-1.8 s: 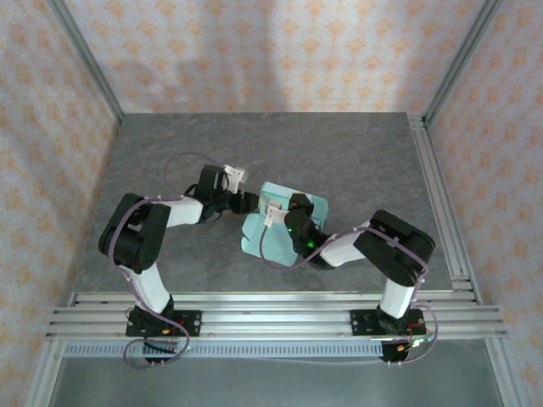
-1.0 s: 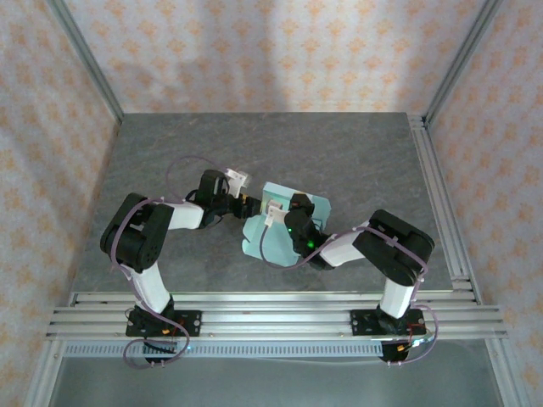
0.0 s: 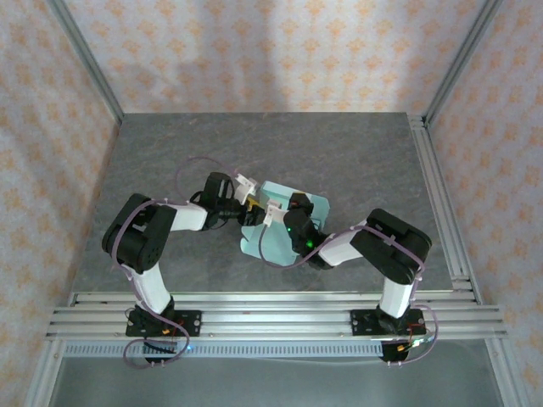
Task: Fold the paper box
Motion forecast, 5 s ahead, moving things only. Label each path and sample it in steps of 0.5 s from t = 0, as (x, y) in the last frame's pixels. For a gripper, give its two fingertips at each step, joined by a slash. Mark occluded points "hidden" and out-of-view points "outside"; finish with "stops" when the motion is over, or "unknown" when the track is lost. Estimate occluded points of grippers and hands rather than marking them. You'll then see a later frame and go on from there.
robot's left gripper: (260, 206)/(270, 214) (262, 205)/(270, 213) (265, 202)/(272, 207) (265, 201)/(273, 206) (265, 199)/(272, 203) (265, 199)/(271, 203) (263, 198)/(271, 202) (264, 197)/(268, 200) stops
robot's right gripper: (297, 193)/(297, 192) (298, 192)/(298, 192) (300, 191)/(300, 191) (300, 191)/(300, 191) (298, 192)/(299, 192) (298, 192)/(298, 192) (298, 189)/(298, 189) (297, 188)/(297, 188) (297, 188)/(297, 188) (290, 196)/(296, 182) (282, 190)/(303, 173)

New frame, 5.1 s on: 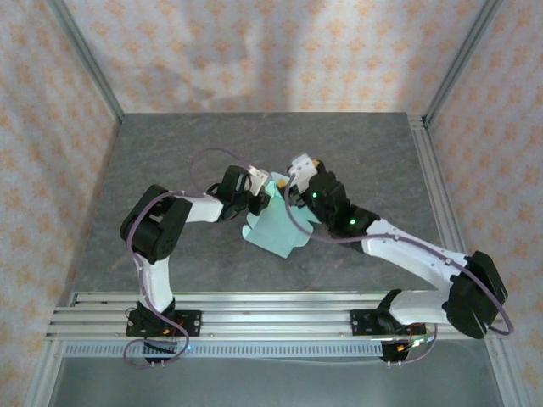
robot's right gripper: (284, 180)/(307, 165) (297, 155)/(316, 159) (292, 175)/(308, 180) (284, 184)/(297, 188) (285, 187)/(298, 190) (281, 179)/(295, 183) (283, 186)/(296, 189) (285, 187)/(296, 189) (283, 186)/(295, 189) (279, 181)/(292, 185) (273, 181)/(289, 186)

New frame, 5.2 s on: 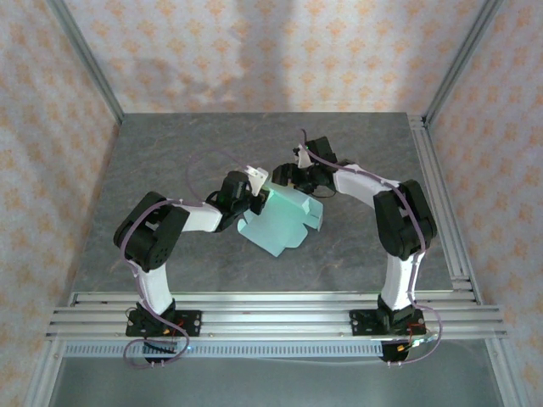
robot's left gripper: (267, 191)/(268, 191) (262, 193)/(268, 197) (265, 194)/(265, 195) (259, 202)/(260, 202) (258, 199)/(259, 199) (253, 193)/(262, 197) (260, 193)/(265, 195) (263, 194)/(263, 194) (263, 191)/(264, 191) (267, 185)/(268, 185) (266, 181)/(267, 181)
robot's right gripper: (273, 181)/(287, 186) (271, 185)/(282, 190) (271, 187)/(281, 192) (268, 193)/(279, 198) (266, 192)/(276, 197) (271, 189)/(281, 194) (270, 191)/(278, 198) (270, 188)/(282, 197) (280, 176)/(290, 183) (273, 177)/(277, 182) (272, 174)/(276, 179)

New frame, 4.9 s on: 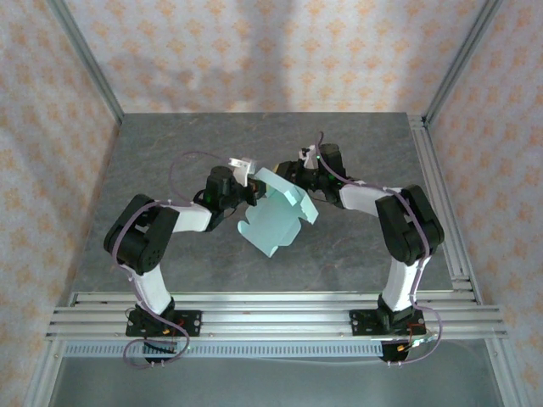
mint green paper box: (277, 211) (272, 209) (262, 200) (261, 188) (263, 179) (265, 170) (267, 167) (267, 169) (266, 172) (262, 172) (257, 170)
robot's left gripper: (267, 182)/(267, 182) (261, 182)/(262, 182) (238, 178)/(238, 178) (239, 169)/(240, 168) (246, 161)/(246, 160) (245, 159)/(246, 158) (245, 159)/(246, 159) (245, 163)/(245, 162) (243, 167)/(243, 167) (239, 168)/(239, 168) (227, 164)/(228, 164)
robot's right gripper: (271, 174)/(275, 179) (287, 171)/(299, 181) (310, 164)/(326, 171) (326, 163)/(337, 174) (306, 153)/(307, 164) (291, 149)/(292, 156) (292, 150)/(294, 158) (285, 154)/(286, 156) (286, 161)/(287, 162) (297, 155)/(305, 165) (278, 138)/(292, 143)

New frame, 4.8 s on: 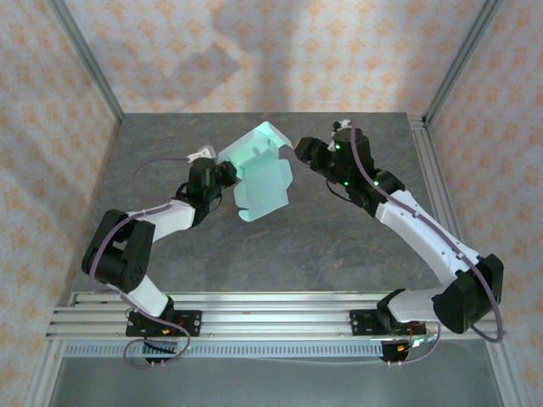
mint green paper box: (258, 170) (255, 170) (256, 170) (256, 170) (256, 173) (256, 176) (258, 180) (260, 183) (262, 183) (262, 179) (261, 176)
robot's right gripper: (299, 146)/(312, 154) (258, 143)/(270, 145) (251, 139)/(264, 141) (252, 142)/(255, 142) (250, 148)/(264, 148) (285, 130)/(300, 127) (280, 148)/(288, 144) (272, 160)/(277, 156) (271, 164)/(275, 161) (269, 158)/(273, 154) (268, 152)/(273, 148)

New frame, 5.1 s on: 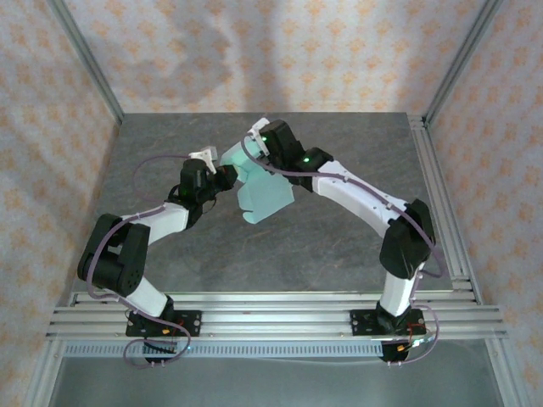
robot's left gripper: (235, 169)/(236, 168) (236, 168)/(236, 168) (236, 169)/(236, 168) (238, 167)/(238, 167) (237, 165)/(238, 165) (237, 166)/(237, 166) (238, 166)/(238, 165) (245, 164)/(245, 164) (247, 164)/(248, 164) (248, 164)/(248, 164) (244, 161)/(245, 161)
robot's right gripper: (269, 150)/(272, 147) (271, 143)/(273, 141) (268, 146)/(273, 141) (272, 136)/(272, 135) (271, 132)/(272, 131) (260, 147)/(279, 132) (273, 153)/(294, 137) (273, 163)/(287, 147) (274, 163)/(283, 151) (276, 162)/(284, 151) (280, 167)/(298, 149)

